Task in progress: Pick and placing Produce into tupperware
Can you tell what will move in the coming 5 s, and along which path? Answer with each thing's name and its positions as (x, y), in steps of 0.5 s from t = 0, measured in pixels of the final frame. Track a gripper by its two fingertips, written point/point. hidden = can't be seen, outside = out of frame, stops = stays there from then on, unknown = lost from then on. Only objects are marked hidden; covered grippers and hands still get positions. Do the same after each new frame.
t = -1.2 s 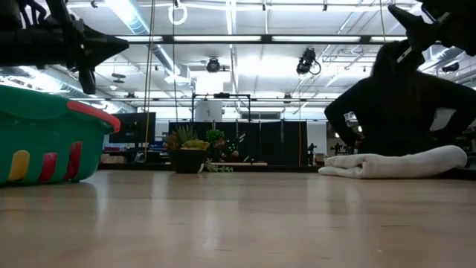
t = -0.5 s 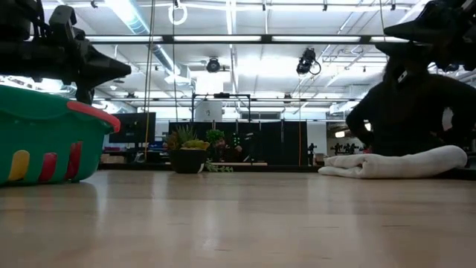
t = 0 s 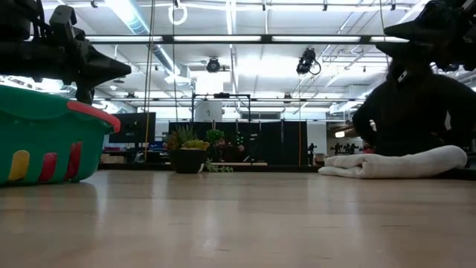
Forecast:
robot's right gripper: (385, 32)/(376, 45) (393, 11)/(383, 26) (399, 0)/(388, 16) (400, 15)/(388, 27) (400, 44)/(388, 53) (399, 50)/(387, 58) stops

